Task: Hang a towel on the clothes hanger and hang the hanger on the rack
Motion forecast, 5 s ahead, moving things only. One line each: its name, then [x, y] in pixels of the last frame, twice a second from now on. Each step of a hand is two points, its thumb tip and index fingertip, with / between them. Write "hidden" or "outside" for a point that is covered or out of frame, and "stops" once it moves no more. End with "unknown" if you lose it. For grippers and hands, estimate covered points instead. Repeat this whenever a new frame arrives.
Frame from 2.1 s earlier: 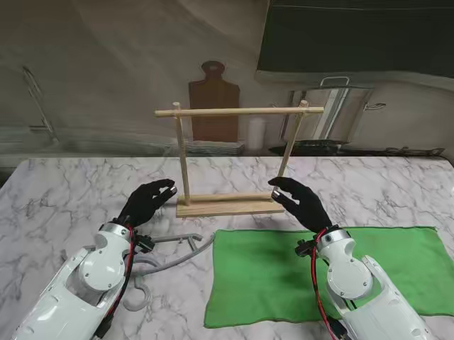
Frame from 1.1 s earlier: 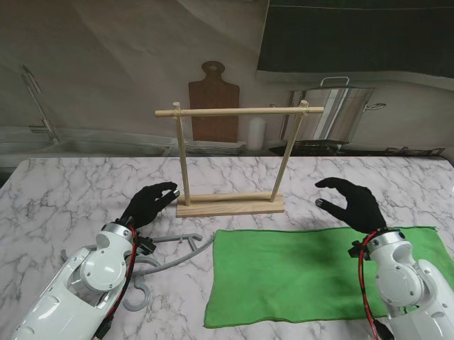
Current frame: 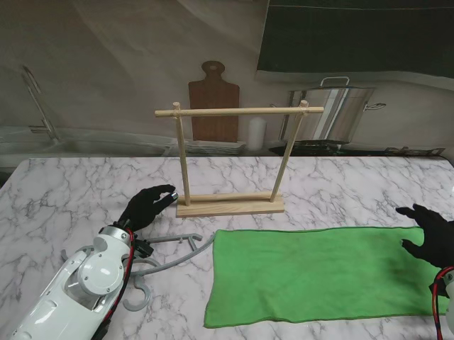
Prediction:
green towel: [328, 275] [328, 275] [328, 275] [322, 275] [317, 275] [313, 275] [299, 275] [282, 275] [266, 276] [263, 277] [262, 277]
left hand: [176, 195]/[175, 188] [176, 195]/[175, 188] [175, 194]/[174, 187] [175, 193]/[173, 187] [174, 193]/[172, 186] [173, 192]/[171, 185] [171, 191]/[170, 185] [168, 190]/[166, 184] stops
right hand: [402, 242]/[396, 210] [412, 262]/[404, 232] [408, 267]/[400, 242] [398, 258]/[393, 246] [391, 251]/[386, 244] [383, 244]/[378, 236] [362, 233]/[358, 225] [320, 234]/[316, 227] [275, 241]/[272, 233] [230, 254]/[234, 245] [214, 265]/[217, 248]

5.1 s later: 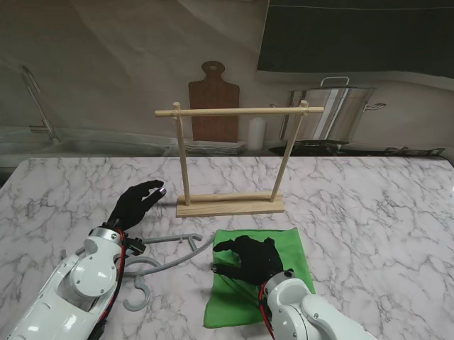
green towel: [262, 277] [262, 277] [262, 277] [262, 277] [262, 277] [264, 273] [267, 273] [280, 265] [305, 242] [327, 219] [338, 209]
left hand: [165, 190]/[163, 183] [165, 190]/[164, 183] [169, 192]/[167, 185] [171, 193]/[169, 186] [171, 193]/[169, 186] [171, 193]/[170, 186] [172, 193]/[170, 186] [172, 194]/[171, 187] [167, 201]/[165, 189] [158, 209]/[156, 194] [149, 219]/[147, 203]
right hand: [212, 268]/[214, 249] [255, 261]/[254, 226] [290, 271]/[283, 227] [300, 291]/[291, 246] [299, 296]/[290, 249] [300, 273]/[289, 251] [299, 267]/[296, 256] [311, 245]/[310, 235] [334, 212]/[335, 202] [357, 186]/[360, 176] [371, 170]/[374, 159]

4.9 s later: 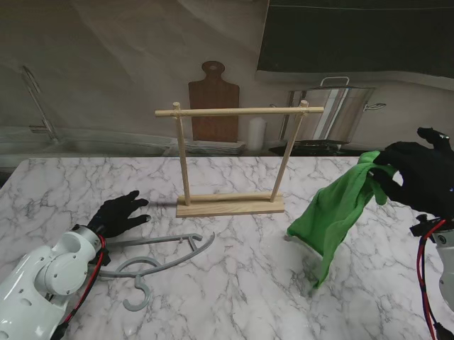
green towel: [338, 211] [338, 203] [335, 207] [334, 211] [334, 212] [335, 213] [334, 213] [335, 214] [336, 215] [327, 224] [312, 230]
grey plastic clothes hanger: [138, 263] [138, 263] [138, 263] [138, 263] [138, 263] [138, 264] [137, 250] [140, 244] [156, 231] [183, 225] [221, 224]
left hand: [150, 217]/[148, 203] [147, 226]/[145, 204] [133, 244]/[134, 212] [121, 268]/[127, 225] [116, 280]/[128, 234] [118, 286]/[132, 241] [118, 263]/[133, 239] [130, 245]/[132, 237] [150, 237]/[149, 224] [178, 233]/[172, 221] [214, 232]/[208, 221]
right hand: [371, 172]/[374, 161] [372, 159]/[377, 149] [366, 167]/[371, 157] [365, 172]/[369, 162] [363, 173]/[368, 163] [365, 174]/[370, 164] [365, 175]/[370, 165] [365, 176]/[370, 166] [367, 176]/[372, 166] [362, 179]/[366, 169] [342, 185]/[347, 173]

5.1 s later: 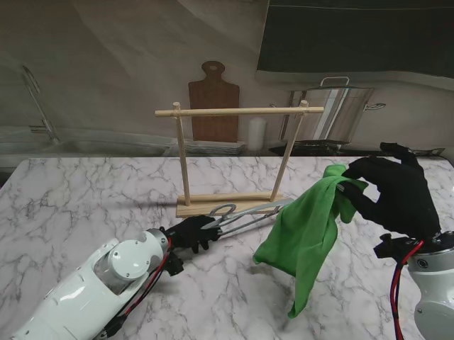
green towel: [309, 232] [307, 223] [311, 220] [313, 214] [314, 214] [315, 209] [315, 195] [320, 193] [323, 191] [322, 191] [321, 198]
grey plastic clothes hanger: [228, 224] [257, 223] [261, 225] [261, 224] [263, 220] [266, 222] [273, 230] [280, 239] [283, 241] [282, 239] [282, 237]
left hand: [221, 232]/[215, 221] [250, 230]/[242, 219] [256, 231]/[248, 221] [256, 227]/[248, 217] [257, 224]/[251, 216] [256, 226]/[251, 218] [261, 234]/[254, 226] [269, 243]/[261, 235] [272, 245]/[264, 238] [272, 243]/[264, 236] [272, 240]/[264, 233]
right hand: [338, 186]/[343, 174] [335, 178]/[342, 168] [340, 171]/[347, 162] [342, 165]/[349, 156] [344, 164]/[351, 155] [345, 157]/[351, 148] [346, 140]/[352, 132] [353, 134]/[359, 128] [356, 131]/[361, 125] [353, 136]/[359, 130] [355, 149]/[360, 144]

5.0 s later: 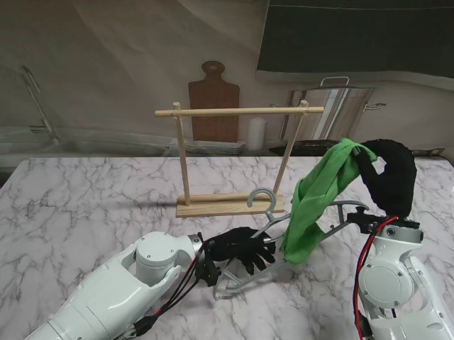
green towel: [321, 198] [321, 204] [321, 207] [318, 207] [314, 210] [310, 213] [311, 214] [307, 220] [299, 228] [294, 234] [290, 237]
grey plastic clothes hanger: [282, 237] [276, 233] [271, 229] [267, 226] [265, 220] [268, 223] [275, 232] [275, 231] [272, 225] [267, 217] [263, 210]
left hand: [272, 240]/[264, 233] [266, 236]/[259, 229] [262, 232]/[255, 226] [260, 227]/[252, 223] [257, 221]/[250, 217] [260, 224]/[253, 220] [267, 234]/[260, 229] [268, 234]/[260, 228] [264, 227]/[256, 221] [256, 218]/[250, 213] [251, 211]/[244, 205]
right hand: [355, 149]/[360, 144] [359, 169]/[364, 161] [359, 178]/[365, 170] [355, 180]/[361, 172] [347, 189]/[353, 181] [337, 187]/[343, 180] [336, 173]/[342, 167] [328, 176]/[335, 171] [320, 195]/[326, 190] [323, 214]/[329, 207] [314, 232]/[322, 226]

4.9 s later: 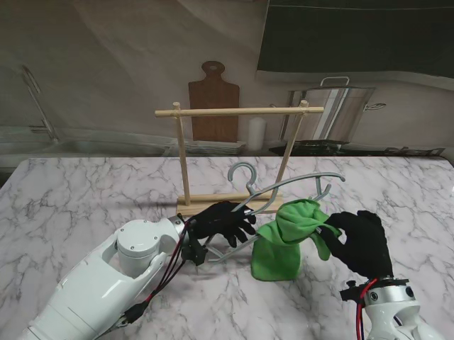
green towel: [291, 237] [285, 236] [275, 229] [265, 222] [260, 230] [254, 247] [256, 251] [258, 251] stops
grey plastic clothes hanger: [264, 212] [258, 205] [251, 199] [246, 196] [242, 207] [238, 227] [244, 232] [249, 232] [250, 233] [251, 233] [253, 227]
left hand: [252, 212]/[245, 207] [246, 205]/[239, 200] [240, 200]/[233, 195] [235, 198]/[229, 192] [232, 207]/[225, 200] [229, 227]/[223, 215] [235, 234]/[231, 220] [239, 234]/[235, 220] [240, 234]/[236, 220] [241, 233]/[239, 218] [240, 221]/[245, 205]
right hand: [317, 229]/[324, 222] [304, 246]/[312, 238] [287, 258]/[294, 245] [295, 258]/[296, 252] [314, 245]/[316, 240] [307, 230]/[309, 217] [282, 227]/[282, 202] [264, 230]/[268, 216] [254, 233]/[258, 218] [254, 230]/[260, 219] [260, 223]/[267, 213]

